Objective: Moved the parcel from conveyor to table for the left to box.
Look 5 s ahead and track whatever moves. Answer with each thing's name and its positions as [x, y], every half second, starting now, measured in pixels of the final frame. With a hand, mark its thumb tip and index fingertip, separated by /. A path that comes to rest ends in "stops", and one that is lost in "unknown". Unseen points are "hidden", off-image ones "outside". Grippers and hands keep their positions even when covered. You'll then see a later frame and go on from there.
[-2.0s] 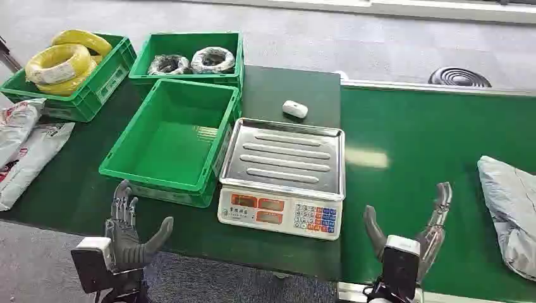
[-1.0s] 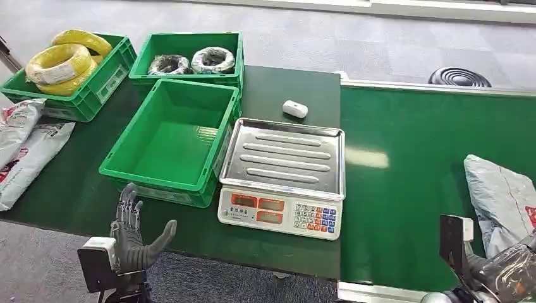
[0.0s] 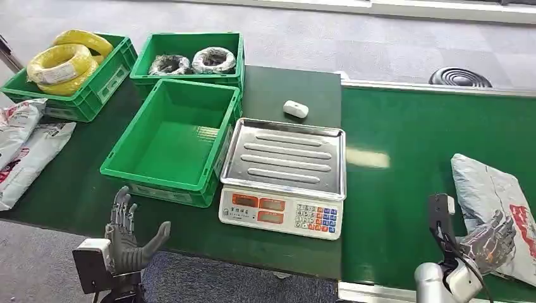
gray plastic parcel with red print: [496, 217] [489, 216] [478, 218] [459, 222] [460, 212] [463, 195] [452, 163] [393, 136] [313, 123] [289, 137] [288, 140]
left robot hand: [167, 224]/[135, 205] [164, 225]/[132, 207] [162, 226]/[130, 207] [159, 225]/[126, 207] [162, 223]/[129, 203] [167, 220]/[134, 200] [171, 221]/[138, 203] [174, 221]/[142, 203] [181, 219]/[150, 199] stops
right robot hand: [461, 239]/[499, 212] [461, 237]/[504, 214] [461, 235]/[498, 220] [454, 234]/[468, 222] [473, 223]/[481, 213] [494, 205]/[500, 196] [492, 169]/[498, 159] [418, 125]/[425, 114] [311, 111]/[318, 100] [274, 143]/[284, 131] [263, 156]/[277, 142]

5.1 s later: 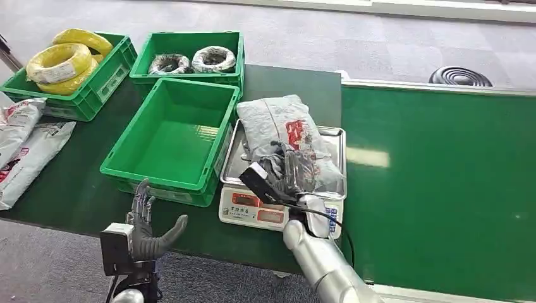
left robot hand: [183, 217]/[153, 198] [180, 222]/[148, 202] [177, 227]/[143, 207] [234, 207]/[219, 164] [306, 180]/[316, 109] [363, 185]/[379, 113] [338, 235]/[364, 182] [325, 244]/[348, 197] [322, 196]/[338, 137] [319, 150]/[328, 84] [322, 182]/[331, 128]
right robot hand: [261, 159]/[276, 144] [363, 179]/[394, 196] [465, 199]/[512, 249] [476, 202]/[535, 251] [465, 200]/[535, 241] [474, 201]/[535, 249] [476, 199]/[535, 248] [469, 195]/[535, 244] [460, 193]/[535, 234] [458, 193]/[535, 231] [457, 191]/[535, 229]

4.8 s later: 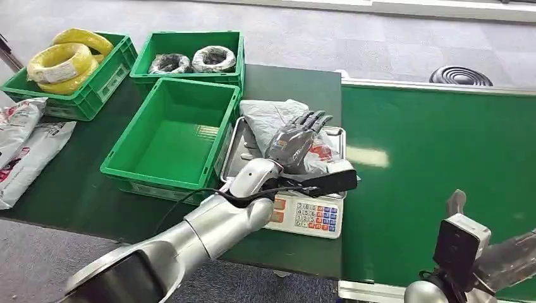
gray plastic parcel with red print: [294, 145] [294, 145] [294, 145] [291, 141] [273, 122] [256, 103] [196, 83] [120, 97] [118, 133] [139, 148] [149, 151]
white plastic parcel with black lettering: hidden hidden hidden hidden hidden hidden [535, 174] [534, 179] [532, 186] [530, 193] [527, 198]
left robot hand: [322, 173]/[332, 117] [322, 195]/[330, 145] [308, 197]/[326, 151] [307, 187]/[316, 164] [280, 140]/[279, 115] [253, 93]/[243, 67] [182, 63]/[161, 33] [106, 93]/[74, 70] [103, 139]/[65, 122] [115, 156]/[70, 139] [120, 157]/[69, 143]
right robot hand: [459, 192]/[535, 230] [454, 190]/[535, 228] [444, 184]/[535, 216] [441, 184]/[535, 215] [441, 184]/[535, 216] [441, 185]/[535, 218] [442, 186]/[535, 219] [444, 188]/[535, 222] [437, 188]/[534, 214] [419, 186]/[520, 186] [390, 181]/[482, 163]

